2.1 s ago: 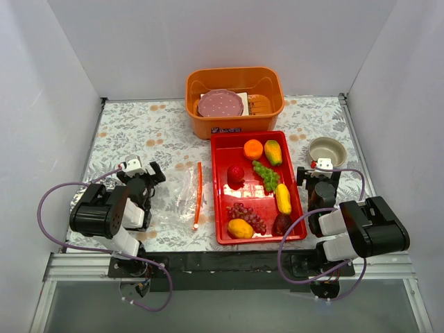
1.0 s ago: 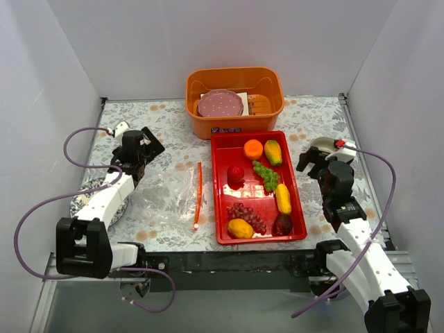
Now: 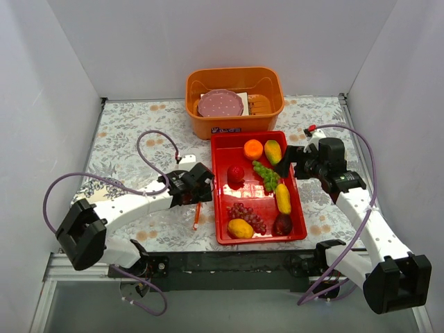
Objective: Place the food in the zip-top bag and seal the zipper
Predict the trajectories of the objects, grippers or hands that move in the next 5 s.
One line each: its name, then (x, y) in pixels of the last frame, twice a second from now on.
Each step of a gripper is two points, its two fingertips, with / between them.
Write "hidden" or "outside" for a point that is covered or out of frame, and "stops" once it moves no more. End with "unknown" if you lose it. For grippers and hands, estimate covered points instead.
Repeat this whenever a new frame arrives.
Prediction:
clear zip-top bag with orange zipper: (171, 196) (169, 195) (171, 194) (174, 191) (176, 189) (176, 189) (176, 189) (176, 189) (178, 188) stops
green grape bunch: (266, 176) (266, 176) (266, 176) (266, 176) (266, 176) (267, 176) (266, 176) (253, 174) (221, 174) (203, 179) (198, 181)
robot's left gripper: (180, 198)/(204, 195) (182, 197)/(197, 194) (189, 194)/(192, 193) (192, 188)/(194, 188) (190, 186)/(192, 186) (188, 188)/(189, 187) (189, 187)/(190, 187) (189, 186)/(190, 186) (191, 186)/(192, 185) (191, 184)/(192, 184) (190, 180)/(191, 180)
robot's right gripper: (274, 168)/(293, 167) (273, 168)/(291, 168) (271, 170)/(288, 170) (252, 191)/(266, 185) (254, 189)/(270, 183) (258, 183)/(272, 176) (265, 183)/(274, 178) (257, 172)/(258, 172) (223, 177)/(224, 177) (201, 183)/(202, 183) (200, 185)/(201, 185)

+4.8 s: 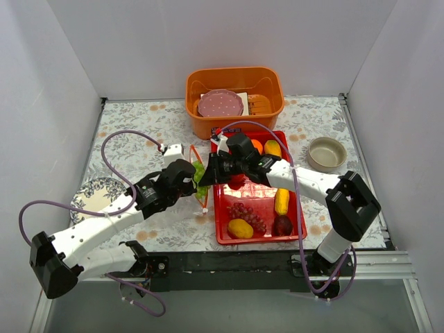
clear zip-top bag with orange zipper: (180, 187) (180, 187) (180, 185) (180, 185) (181, 185) (175, 174) (171, 170) (169, 177) (171, 182) stops
green grape bunch: (199, 180) (196, 182) (184, 195) (182, 197) (182, 198) (177, 188) (172, 192) (155, 199) stops
robot's left gripper: (190, 182)/(191, 182) (191, 181)/(192, 181) (189, 177)/(190, 176) (183, 177)/(184, 177) (181, 177)/(183, 176) (142, 152)/(143, 151) (141, 168)/(142, 168) (156, 170)/(157, 169) (169, 176)/(170, 175) stops
robot's right gripper: (199, 184)/(200, 184) (197, 186)/(198, 186) (190, 187)/(202, 183) (203, 177)/(214, 174) (204, 186)/(205, 186) (184, 165)/(184, 165) (184, 173)/(184, 173) (206, 184)/(222, 177) (242, 212)/(259, 202) (241, 219)/(255, 209) (242, 210)/(247, 208)

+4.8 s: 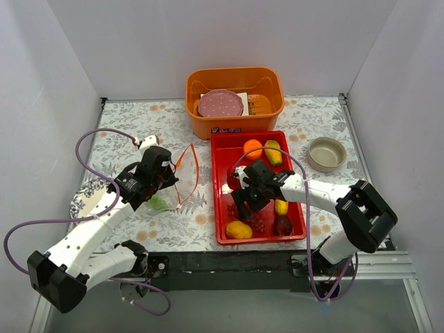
clear zip-top bag with orange zipper: (172, 182) (172, 181) (172, 181) (173, 182) (174, 182) (176, 179) (178, 177) stops
green grape bunch: (155, 201) (156, 201) (157, 201) (157, 202) (158, 202) (161, 200) (162, 198) stops
red grape bunch: (246, 216) (246, 205) (242, 192) (224, 171) (207, 154) (197, 161) (193, 170) (187, 177) (177, 181) (169, 185) (171, 185)
red pomegranate: (235, 173) (234, 173) (233, 171) (237, 167) (240, 164) stops
robot's left gripper: (171, 175)/(173, 175) (172, 174)/(173, 174) (172, 179)/(173, 179) (172, 180)/(173, 179) (176, 177)/(177, 177) (179, 172)/(180, 171) (176, 169)/(177, 168) (174, 167)/(175, 166) (171, 164)/(172, 164) (172, 164)/(173, 164) (175, 164)/(176, 164)
robot's right gripper: (240, 217)/(251, 209) (247, 198)/(249, 197) (242, 187)/(244, 187) (231, 167)/(233, 167) (208, 151)/(210, 151) (196, 155)/(197, 155) (195, 169)/(196, 169) (182, 165)/(191, 162) (199, 160)/(212, 156) (234, 165)/(252, 162) (264, 189)/(285, 188)

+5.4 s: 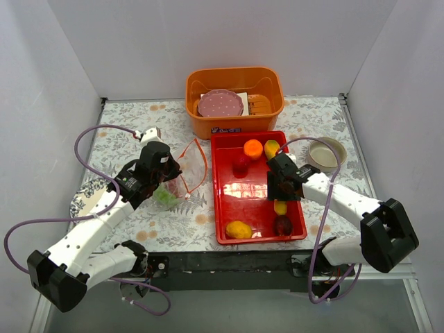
yellow corn cob: (280, 200) (268, 192) (258, 184) (256, 184) (253, 183) (239, 175) (215, 168) (196, 174) (193, 175) (190, 176) (189, 176)
robot's right gripper: (272, 199)/(287, 199) (258, 188)/(267, 187) (253, 187)/(268, 185) (255, 189)/(263, 187) (253, 188)/(261, 187) (237, 174)/(245, 173) (213, 178)/(220, 176) (194, 176)/(200, 174) (191, 170)/(198, 168) (194, 170)/(206, 166) (213, 161)/(233, 156)

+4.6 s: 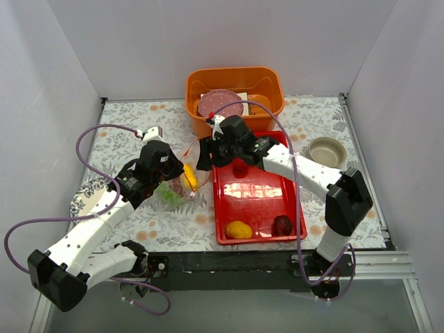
red pomegranate: (240, 163) (240, 163) (240, 163) (240, 163) (240, 163) (241, 163) (254, 170) (251, 168) (248, 166) (247, 169) (246, 171)
robot's right gripper: (197, 167)/(209, 163) (217, 162)/(238, 157) (232, 162)/(253, 159) (229, 166)/(247, 163) (222, 159)/(239, 156) (221, 159)/(238, 156) (231, 155)/(250, 151) (245, 171)/(265, 166) (236, 166)/(255, 162) (236, 167)/(250, 164) (239, 175)/(253, 173)

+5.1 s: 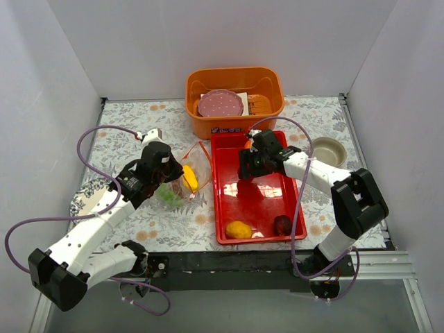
clear zip-top bag with orange zipper: (182, 176) (183, 177) (183, 177) (186, 179) (188, 181) (188, 183) (188, 184) (187, 184) (189, 182) (191, 180) (193, 179)
green grape bunch: (169, 194) (169, 195) (169, 195) (171, 197) (172, 198) (172, 199) (172, 199) (171, 199) (174, 199) (176, 199) (179, 199)
yellow corn cob: (189, 178) (191, 178) (190, 178) (191, 182) (192, 184) (193, 186) (194, 186) (193, 185) (193, 183) (196, 183) (198, 183)
red pomegranate: (246, 172) (246, 173) (249, 169) (245, 165) (234, 165) (209, 166) (201, 165) (201, 181) (202, 178) (203, 176) (203, 173)
robot's left gripper: (180, 166)/(181, 166) (184, 166)/(185, 165) (183, 167)/(184, 167) (181, 168)/(182, 168) (180, 172)/(181, 172) (181, 174)/(182, 174) (184, 172)/(185, 172) (185, 170)/(186, 169) (171, 156)/(172, 155) (180, 161)/(181, 160) (182, 161)/(183, 161)
robot's right gripper: (240, 176)/(254, 173) (241, 177)/(255, 174) (243, 171)/(257, 168) (241, 169)/(255, 168) (227, 169)/(241, 167) (202, 170)/(214, 167) (196, 167)/(210, 164) (196, 170)/(210, 166) (242, 145)/(262, 144) (248, 146)/(266, 145) (249, 147)/(262, 147)

